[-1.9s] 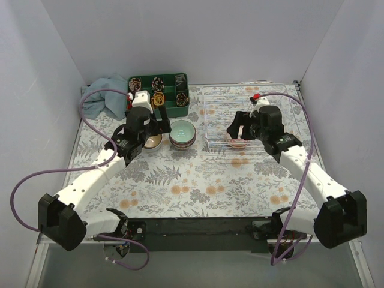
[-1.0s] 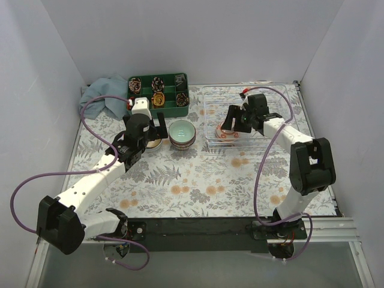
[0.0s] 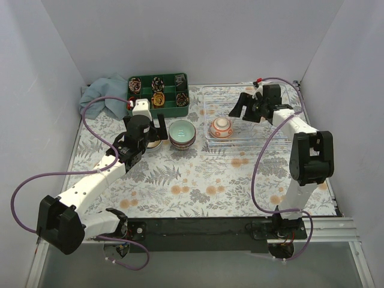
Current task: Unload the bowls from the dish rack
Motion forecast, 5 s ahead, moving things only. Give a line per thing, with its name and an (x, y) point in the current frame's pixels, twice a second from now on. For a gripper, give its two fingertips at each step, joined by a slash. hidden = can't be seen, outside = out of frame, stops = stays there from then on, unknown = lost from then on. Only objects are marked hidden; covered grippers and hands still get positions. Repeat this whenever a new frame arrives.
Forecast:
orange and white patterned bowl: (221, 128) (221, 128) (219, 128) (218, 127) (219, 128) (224, 128) (226, 125) (219, 132) (208, 143) (198, 153) (195, 152)
robot's left gripper: (142, 128)/(164, 126) (142, 128)/(164, 126) (142, 128)/(164, 126) (142, 128)/(164, 126) (142, 128)/(164, 126) (142, 128)/(164, 126) (142, 128)/(164, 126) (140, 127)/(162, 125) (142, 128)/(164, 126) (155, 138)/(175, 133) (166, 151)/(183, 143)
robot's right gripper: (229, 114)/(242, 118) (224, 123)/(236, 128) (220, 123)/(233, 129) (219, 123)/(229, 129) (220, 123)/(229, 128) (224, 122)/(235, 125) (224, 119)/(238, 117) (221, 116)/(236, 107) (204, 146)/(213, 131) (194, 163)/(198, 150) (190, 164)/(193, 154)

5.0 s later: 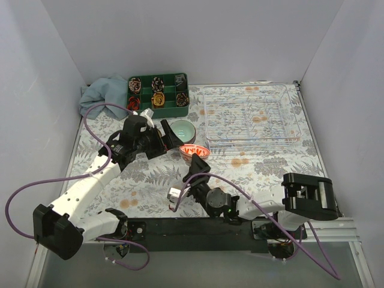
orange and white patterned bowl: (194, 152) (188, 158) (185, 160) (179, 152) (169, 137) (170, 129) (182, 126) stops
robot's left gripper: (167, 151)/(183, 143) (169, 161)/(184, 153) (176, 164)/(178, 162) (170, 161)/(172, 160) (155, 137)/(156, 136) (156, 131)/(157, 131) (169, 125)/(171, 125) (172, 128)/(176, 127) (160, 123)/(180, 120) (123, 123)/(147, 117) (98, 147)/(120, 140)
robot's right gripper: (190, 164)/(193, 154) (186, 170)/(183, 163) (184, 171)/(180, 164) (184, 171)/(181, 163) (189, 172)/(197, 157) (198, 170)/(211, 153) (205, 163)/(220, 150) (208, 160)/(224, 148) (208, 155)/(225, 144) (238, 127)/(257, 127) (272, 134)/(295, 139)

